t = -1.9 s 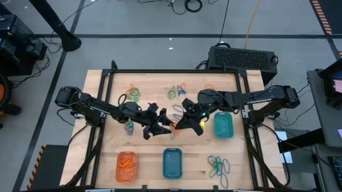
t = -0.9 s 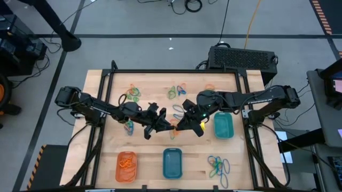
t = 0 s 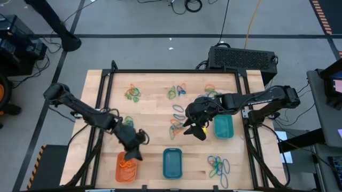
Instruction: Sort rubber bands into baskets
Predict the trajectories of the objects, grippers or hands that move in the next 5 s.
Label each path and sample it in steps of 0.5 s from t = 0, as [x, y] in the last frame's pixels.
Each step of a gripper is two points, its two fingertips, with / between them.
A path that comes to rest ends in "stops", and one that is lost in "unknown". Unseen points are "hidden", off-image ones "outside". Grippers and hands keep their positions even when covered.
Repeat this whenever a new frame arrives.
orange rubber band: [178, 130] [178, 130] [178, 130] [178, 130] [178, 130] [178, 130] [178, 130] [177, 130] [173, 132] [154, 142] [136, 153]
robot's left gripper: [142, 160]/[142, 160] [130, 166]/[130, 166] [127, 163]/[128, 165] [121, 165]/[122, 169] [155, 138]/[155, 142] [175, 133]/[176, 137] [176, 133]/[176, 137] [175, 133]/[176, 137] [175, 134]/[175, 134] [176, 132]/[176, 132] [152, 151]/[152, 151]
robot's right gripper: [184, 133]/[183, 127] [179, 135]/[178, 128] [176, 135]/[175, 128] [176, 135]/[175, 128] [186, 135]/[187, 129] [192, 137]/[194, 130] [192, 138]/[195, 132] [192, 138]/[195, 131] [192, 138]/[195, 131] [192, 138]/[194, 132] [187, 135]/[189, 128]

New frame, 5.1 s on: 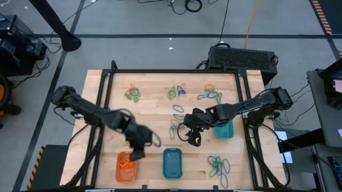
robot's left gripper: [145, 157]/[145, 157] [125, 173]/[125, 173] [124, 168]/[124, 168] [121, 160]/[121, 161] [122, 154]/[121, 160] [136, 130]/[137, 136] [134, 90]/[138, 94] [129, 85]/[133, 87] [130, 88]/[134, 89] [133, 88]/[133, 88] [135, 81]/[135, 81]
robot's right gripper: [186, 135]/[187, 128] [176, 128]/[177, 120] [174, 124]/[175, 117] [176, 126]/[177, 119] [176, 126]/[177, 119] [176, 126]/[177, 119] [176, 126]/[179, 120] [177, 131]/[180, 126] stops

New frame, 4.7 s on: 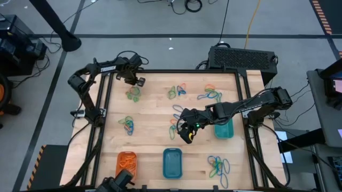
robot's left gripper: [134, 85]/[134, 85] [135, 79]/[135, 79] [134, 82]/[134, 82] [134, 86]/[134, 86] [131, 90]/[131, 90] [131, 116]/[131, 116] [129, 153]/[129, 153] [122, 170]/[122, 170] [124, 172]/[124, 172] [121, 168]/[122, 171] [128, 160]/[128, 163]
robot's right gripper: [178, 133]/[181, 127] [178, 133]/[181, 127] [177, 133]/[179, 127] [177, 133]/[179, 126] [177, 133]/[179, 127] [177, 133]/[179, 127] [175, 125]/[176, 117] [167, 114]/[169, 106] [167, 115]/[170, 108] [169, 118]/[171, 110] [170, 118]/[172, 111]

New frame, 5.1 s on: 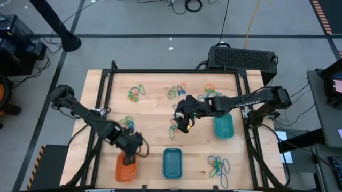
robot's left gripper: [137, 150]/[137, 153] [156, 124]/[157, 127] [156, 124]/[157, 127] [156, 123]/[157, 126] [152, 124]/[152, 127] [165, 129]/[164, 132] [167, 132]/[167, 135] [168, 130]/[167, 133] [168, 129]/[167, 132] [168, 126]/[168, 129] [169, 121]/[169, 126]
robot's right gripper: [174, 119]/[176, 112] [184, 125]/[186, 119] [185, 130]/[187, 124] [185, 129]/[186, 126] [189, 125]/[189, 125] [180, 118]/[180, 118] stops

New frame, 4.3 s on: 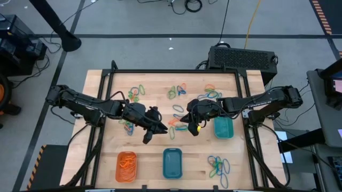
orange rubber band: [174, 121] [174, 121] [174, 121] [175, 121] [175, 122] [174, 122] [174, 123] [176, 126] [176, 128] [175, 130] hidden
robot's left gripper: [168, 129]/[167, 132] [169, 122]/[169, 126] [169, 117]/[170, 125] [174, 124]/[173, 132] [176, 118]/[176, 127] [179, 122]/[179, 130] [180, 126]/[179, 134] [179, 128]/[179, 132] [180, 129]/[180, 130] [179, 130]/[179, 130] [170, 141]/[170, 141]
robot's right gripper: [180, 120]/[180, 120] [180, 120]/[180, 120] [180, 120]/[180, 120] [180, 121]/[180, 121] [181, 122]/[181, 122] [180, 122]/[180, 122] [180, 124]/[180, 124] [181, 126]/[181, 126] [182, 127]/[182, 127] stops

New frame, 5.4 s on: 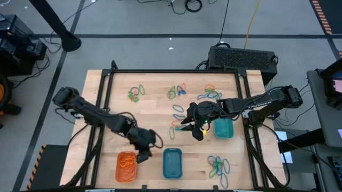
robot's left gripper: [151, 156]/[151, 156] [132, 165]/[132, 165] [125, 170]/[125, 170] [126, 168]/[126, 169] [125, 165]/[125, 167] [126, 163]/[125, 168] [137, 142]/[138, 146] [140, 118]/[142, 122] [140, 118]/[143, 122] [141, 116]/[144, 120] [143, 114]/[145, 118]
robot's right gripper: [181, 129]/[181, 124] [181, 129]/[181, 124] [181, 127]/[181, 121] [181, 127]/[181, 121] [181, 127]/[181, 122] [181, 127]/[181, 122] [185, 110]/[186, 105] [203, 89]/[206, 87] [207, 86]/[211, 84] [209, 87]/[213, 84] [211, 88]/[211, 88]

